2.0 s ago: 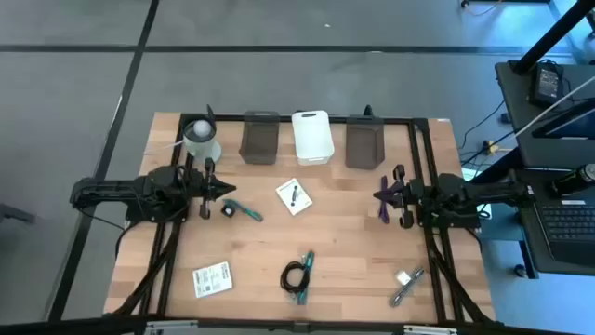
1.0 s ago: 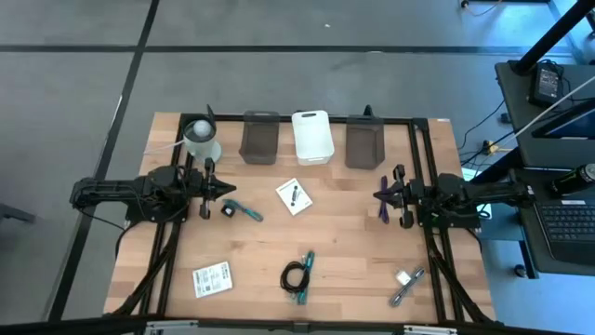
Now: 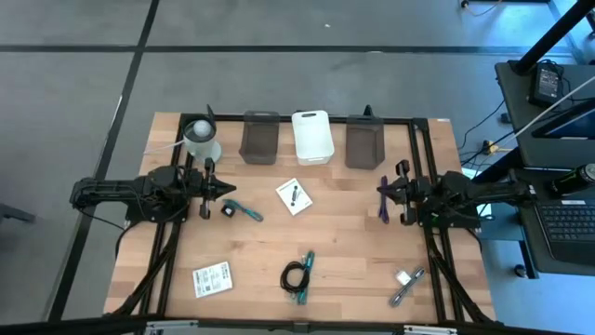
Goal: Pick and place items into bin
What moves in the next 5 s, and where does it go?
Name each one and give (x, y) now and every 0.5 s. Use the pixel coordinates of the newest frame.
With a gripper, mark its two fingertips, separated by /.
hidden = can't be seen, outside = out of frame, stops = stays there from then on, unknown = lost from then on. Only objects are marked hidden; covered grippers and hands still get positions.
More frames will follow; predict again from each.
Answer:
purple pen: (384, 199) (384, 199) (384, 199) (384, 199) (384, 199) (384, 199) (384, 199) (385, 181) (377, 120) (363, 117) (362, 130)
robot's right gripper: (378, 189)/(378, 189) (360, 168)/(360, 167) (339, 152)/(340, 152) (379, 165)/(382, 164) (378, 193)/(389, 191) (380, 202)/(390, 201) (381, 203)/(384, 202) (382, 187)/(383, 187) (371, 112)/(372, 112) (358, 121)/(359, 120) (359, 134)/(360, 134)

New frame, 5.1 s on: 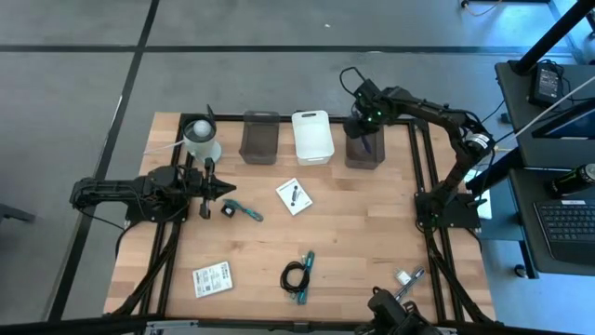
purple pen: (362, 133) (354, 145) stops
robot's left gripper: (237, 188)/(237, 188) (237, 188)/(237, 188) (237, 188)/(237, 188) (236, 188)/(236, 188) (237, 182)/(237, 182) (233, 169)/(233, 169) (222, 160)/(222, 160) (248, 153)/(249, 155) (258, 165)/(263, 170) (222, 187)/(231, 189) (213, 208)/(222, 205)
robot's right gripper: (359, 135)/(360, 134) (357, 137)/(360, 136) (364, 123)/(366, 123) (359, 161)/(359, 161) (341, 194)/(341, 194) (342, 195)/(342, 195) (342, 193)/(342, 192) (341, 197)/(342, 197) (347, 202)/(347, 202) (354, 204)/(354, 204) (353, 204)/(353, 204)

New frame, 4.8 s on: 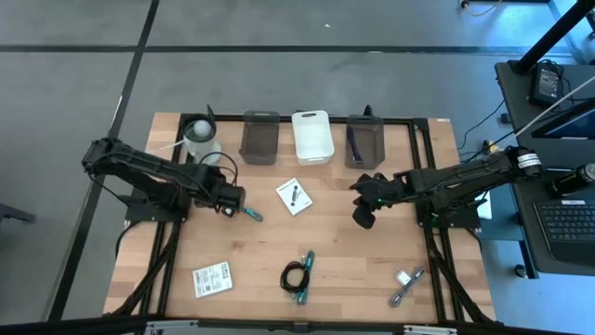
robot's left gripper: (213, 201)/(222, 201) (214, 210)/(223, 206) (219, 215)/(232, 208) (221, 218)/(233, 211) (214, 223)/(227, 217) (213, 228)/(227, 222) (219, 216)/(232, 209) (216, 217)/(228, 210) (218, 215)/(226, 212) (232, 216)/(240, 215) (255, 169)/(262, 172)

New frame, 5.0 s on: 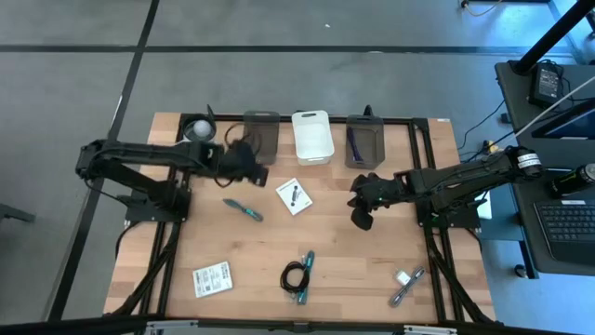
robot's left gripper: (255, 169)/(262, 172) (285, 130)/(290, 135) (307, 130)/(309, 136) (307, 143)/(309, 150) (309, 135)/(311, 144) (313, 124)/(317, 133) (303, 126)/(309, 135) (302, 167)/(306, 175) (291, 193)/(293, 198) (255, 204)/(256, 207) (237, 210)/(237, 214)
robot's right gripper: (347, 205)/(348, 204) (344, 196)/(345, 196) (344, 192)/(345, 191) (344, 192)/(345, 191) (344, 192)/(345, 191) (346, 192)/(346, 192) (356, 205)/(356, 204) (358, 213)/(358, 212) (355, 214)/(355, 213) (357, 214)/(357, 214) (385, 248)/(387, 246)

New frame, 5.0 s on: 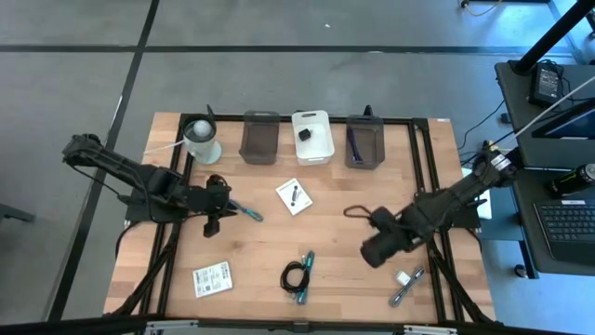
small white charger: (403, 277) hidden (403, 277) (403, 277) (404, 279) hidden (339, 185) hidden hidden hidden hidden
robot's left gripper: (237, 210)/(237, 214) (237, 210)/(237, 214) (237, 210)/(237, 214) (237, 209)/(237, 213) (237, 209)/(237, 213) (237, 209)/(237, 213) (238, 205)/(238, 209) (235, 186)/(235, 187) (249, 179)/(249, 179) (249, 177)/(249, 177) (249, 173)/(249, 173)
robot's right gripper: (385, 248)/(387, 246) (404, 277)/(415, 266) (398, 283)/(412, 267) (399, 284)/(410, 271) (400, 287)/(405, 281) (373, 271)/(379, 266) (331, 186)/(338, 180) (303, 127)/(308, 122) (307, 127)/(312, 122) (310, 141)/(315, 137) (305, 140)/(311, 134)

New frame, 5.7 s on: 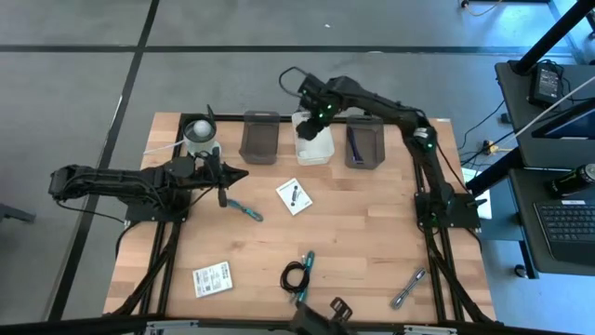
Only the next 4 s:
teal pen: (243, 209) (243, 209) (243, 209) (243, 209) (243, 209) (243, 209) (244, 208) (256, 196) (287, 169)
robot's left gripper: (249, 173)/(249, 173) (249, 172)/(249, 173) (247, 165)/(250, 173) (248, 163)/(251, 171) (246, 181)/(246, 190) (242, 195)/(239, 203) (235, 202)/(232, 209) (245, 200)/(245, 201) (284, 173)/(284, 174)
robot's right gripper: (313, 130)/(313, 130) (317, 142)/(317, 142) (332, 200)/(332, 200) (344, 224)/(344, 224) (345, 224)/(345, 224) (344, 224)/(344, 224) (343, 220)/(343, 220) (341, 219)/(341, 218) (327, 188)/(327, 186)

